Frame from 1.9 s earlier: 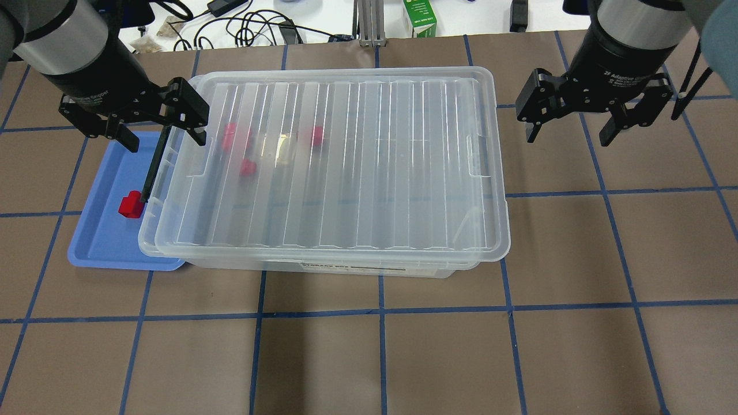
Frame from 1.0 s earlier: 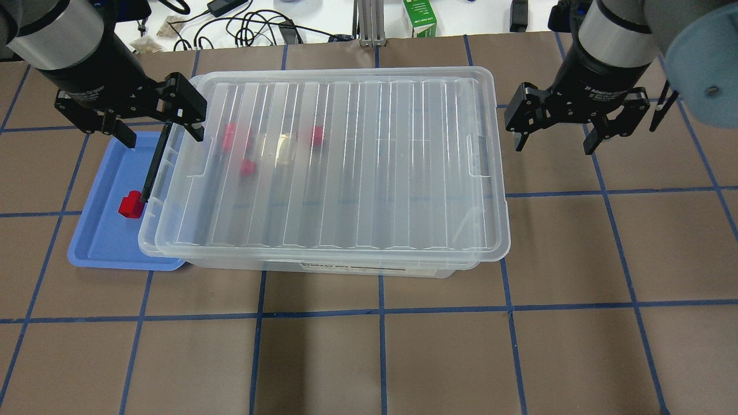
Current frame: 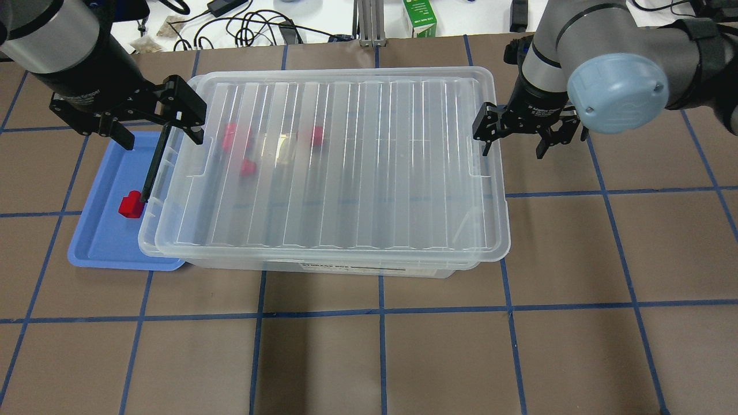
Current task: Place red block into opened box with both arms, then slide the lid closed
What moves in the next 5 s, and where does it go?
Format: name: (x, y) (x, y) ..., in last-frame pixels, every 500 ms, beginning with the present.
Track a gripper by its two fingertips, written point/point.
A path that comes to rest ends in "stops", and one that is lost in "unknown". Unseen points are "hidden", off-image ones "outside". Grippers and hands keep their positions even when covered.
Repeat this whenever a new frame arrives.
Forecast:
clear plastic lid: (339, 161) (340, 161) (348, 161) (356, 161) (370, 161) (385, 161) (392, 163) (406, 163) (419, 163) (432, 163) (444, 164)
robot's right gripper: (486, 152)/(536, 155) (484, 152)/(532, 155) (492, 152)/(540, 154) (501, 151)/(550, 152) (516, 150)/(566, 151) (530, 149)/(580, 150) (538, 151)/(589, 150) (549, 151)/(601, 149) (566, 150)/(617, 146) (583, 150)/(634, 144) (592, 150)/(643, 143)

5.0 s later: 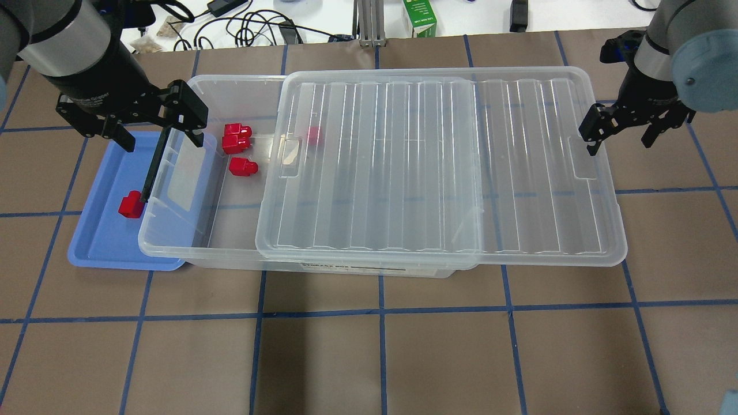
red block: (131, 205) (131, 205) (131, 205) (131, 205) (131, 205) (131, 205) (131, 205) (131, 205) (126, 203) (131, 189) (158, 161)
robot's left gripper: (136, 146)/(199, 141) (135, 146)/(197, 142) (83, 143)/(142, 142) (53, 163)/(100, 161) (70, 185)/(109, 182) (92, 197)/(128, 193) (113, 201)/(144, 196) (123, 214)/(152, 209) (125, 209)/(141, 207) (103, 195)/(117, 194) (106, 140)/(122, 139)
robot's right gripper: (592, 150)/(643, 143) (596, 138)/(651, 133) (618, 128)/(683, 124) (631, 135)/(699, 130) (614, 137)/(683, 134) (577, 142)/(644, 140) (575, 149)/(642, 148) (572, 156)/(638, 155) (571, 154)/(637, 153) (574, 149)/(642, 148) (579, 150)/(649, 149)

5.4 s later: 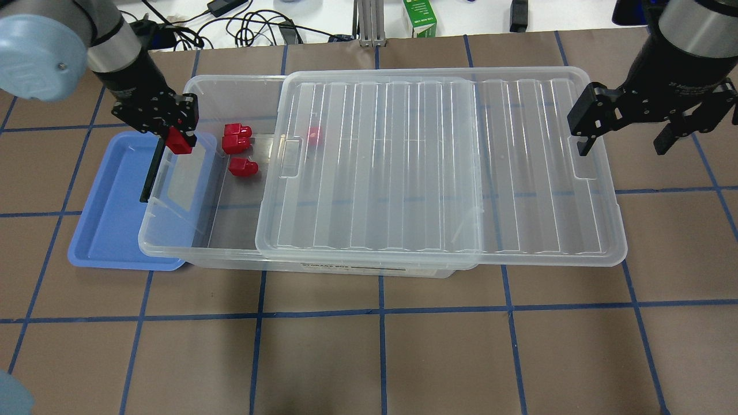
red block: (179, 139) (217, 173) (232, 198) (236, 215) (238, 220) stops
robot's left gripper: (174, 145)/(192, 144) (216, 178)/(231, 178) (229, 202)/(244, 202) (233, 218)/(248, 218) (234, 223)/(249, 223) (216, 205)/(252, 204) (190, 165)/(238, 162) (169, 131)/(227, 130) (160, 120)/(219, 117) (147, 114)/(207, 108) (142, 118)/(203, 112)
robot's right gripper: (582, 150)/(653, 149) (585, 151)/(657, 150) (585, 152)/(657, 150) (584, 151)/(656, 150) (585, 151)/(657, 150) (586, 152)/(658, 150) (589, 150)/(661, 150) (621, 149)/(687, 155) (635, 150)/(696, 154) (625, 160)/(682, 164) (611, 159)/(667, 161)

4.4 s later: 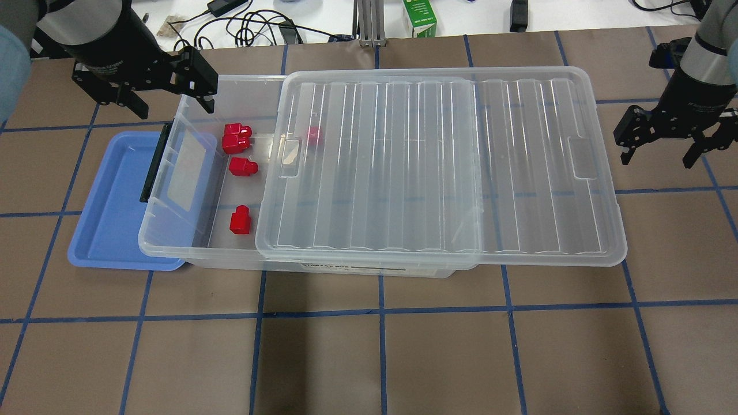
clear plastic lid: (444, 164) (435, 163) (425, 163) (397, 163) (364, 164) (344, 165) (338, 166) (334, 166) (331, 166) stops
robot's left gripper: (149, 114)/(209, 108) (142, 118)/(203, 112) (141, 118)/(202, 113) (138, 118)/(199, 113) stops
robot's right gripper: (626, 160)/(684, 163) (615, 159)/(670, 162) (595, 158)/(648, 159) (559, 150)/(610, 150) (527, 153)/(577, 149) (509, 157)/(558, 151) (501, 161)/(549, 154) (501, 157)/(549, 149) (496, 154)/(544, 147) (498, 146)/(546, 140) (511, 132)/(567, 128)

